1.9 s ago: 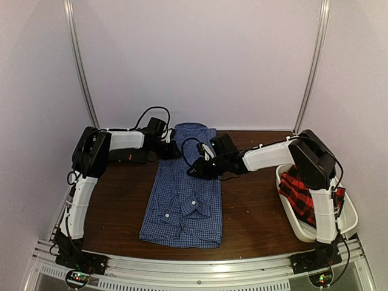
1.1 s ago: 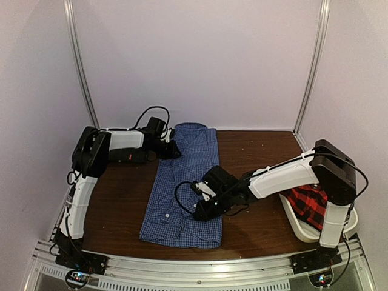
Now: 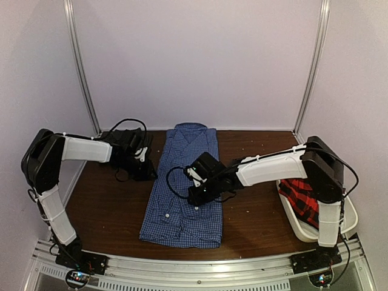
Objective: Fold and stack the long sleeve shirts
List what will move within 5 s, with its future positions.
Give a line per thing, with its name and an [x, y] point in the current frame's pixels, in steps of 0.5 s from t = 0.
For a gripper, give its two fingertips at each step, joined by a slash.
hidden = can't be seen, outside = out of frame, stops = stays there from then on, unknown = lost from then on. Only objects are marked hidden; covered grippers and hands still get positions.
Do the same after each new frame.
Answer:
robot's left gripper: [152, 179]/[157, 177] [147, 194]/[153, 193] [147, 210]/[153, 209] [145, 225]/[151, 225] [147, 234]/[147, 234] [152, 241]/[156, 240] [149, 235]/[156, 233] [154, 230]/[159, 228] [158, 231]/[159, 231] stops
robot's right gripper: [188, 202]/[193, 201] [191, 207]/[199, 205] [211, 219]/[221, 216] [218, 231]/[227, 230] [219, 234]/[223, 234] [228, 236]/[232, 236] [226, 231]/[234, 231] [221, 225]/[227, 226] [223, 226]/[225, 227] [223, 226]/[226, 227] [218, 221]/[223, 223]

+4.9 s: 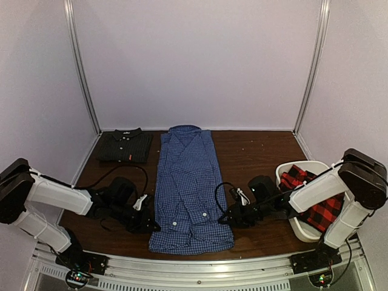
blue checked long sleeve shirt: [189, 195] [189, 194] [188, 189] [188, 170] [189, 164] [189, 161] stops
robot's left gripper: [159, 229]/[160, 229] [160, 228]/[160, 228] [161, 219]/[162, 219] [162, 183]/[163, 183] [165, 177]/[165, 177] [163, 172]/[167, 168] [157, 167]/[167, 159] [155, 169]/[165, 164] [157, 181]/[168, 179] [164, 169]/[167, 169] [158, 157]/[166, 156]
robot's right gripper: [219, 221]/[224, 224] [217, 219]/[219, 220] [215, 212]/[216, 212] [210, 175]/[210, 175] [212, 167]/[212, 167] [212, 161]/[215, 165] [213, 155]/[220, 161] [206, 172]/[219, 172] [203, 176]/[214, 174] [206, 165]/[206, 165] [211, 146]/[217, 148]

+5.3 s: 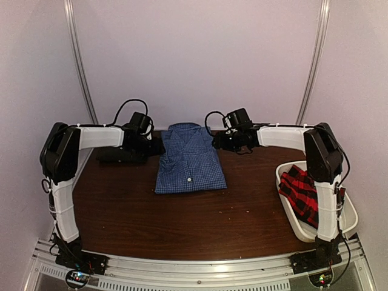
robot's left gripper: [152, 154]/[165, 151] [153, 157]/[157, 156] [166, 171]/[167, 171] [165, 175]/[165, 175] [165, 172]/[166, 172] stops
robot's right gripper: [212, 144]/[223, 146] [181, 159]/[187, 158] [176, 167]/[180, 167] [188, 159]/[195, 160] [188, 159]/[196, 161] [181, 160]/[189, 162] [178, 163]/[186, 167] [172, 157]/[178, 160] [173, 154]/[175, 155] [179, 150]/[179, 150] [180, 148]/[183, 148]

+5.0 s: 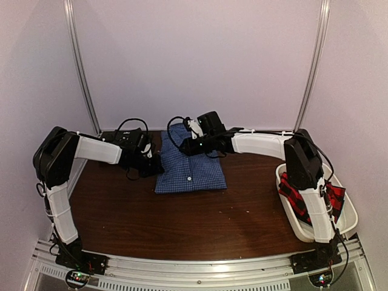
robot's left gripper: [163, 171]/[163, 171] [162, 168]/[163, 168] [172, 159]/[173, 159] [168, 152]/[169, 152] [160, 143]/[163, 142] [156, 175]/[158, 174] [152, 181]/[156, 179] [153, 189]/[158, 187] [152, 190]/[157, 188] [155, 190]/[158, 189] [158, 192]/[158, 192]
robot's right gripper: [181, 149]/[185, 148] [192, 152]/[204, 152] [199, 153]/[205, 153] [208, 157]/[214, 158] [195, 149]/[203, 149] [182, 170]/[188, 169] [182, 165]/[194, 163] [215, 173]/[226, 173] [219, 178]/[228, 178] [220, 186]/[226, 185] [223, 189]/[224, 189]

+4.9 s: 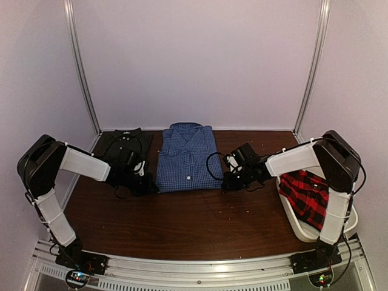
blue checked long sleeve shirt: [189, 159] [191, 181] [193, 191] stops
robot's left gripper: [158, 190]/[158, 190] [156, 217]/[156, 217] [146, 232]/[153, 231] [145, 180]/[153, 177] [157, 162]/[162, 160] [161, 159]/[166, 158] [166, 154]/[167, 154] [164, 152]/[168, 151] [157, 149]/[161, 148] [173, 161]/[176, 160] [180, 161]/[183, 160]
robot's right gripper: [222, 187]/[222, 187] [230, 211]/[230, 211] [239, 225]/[245, 224] [226, 202]/[234, 200] [194, 198]/[203, 196] [178, 210]/[186, 207] [178, 221]/[186, 217] [179, 224]/[186, 219] [194, 188]/[203, 185] [220, 192]/[229, 191] [227, 205]/[236, 204]

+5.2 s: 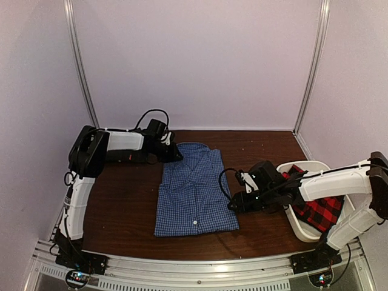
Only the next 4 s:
robot's left gripper: [179, 160]/[182, 158] [170, 155]/[174, 154] [168, 165]/[171, 164] [168, 172]/[172, 170] [166, 154]/[169, 152] [156, 155]/[160, 153] [151, 192]/[156, 190] [148, 224]/[154, 223] [153, 235]/[159, 234]
robot's right gripper: [228, 207]/[236, 206] [229, 213]/[238, 212] [229, 214]/[238, 214] [230, 216]/[238, 215] [232, 217]/[240, 216] [234, 225]/[243, 224] [235, 227]/[241, 227] [232, 227]/[238, 227] [232, 228]/[237, 228]

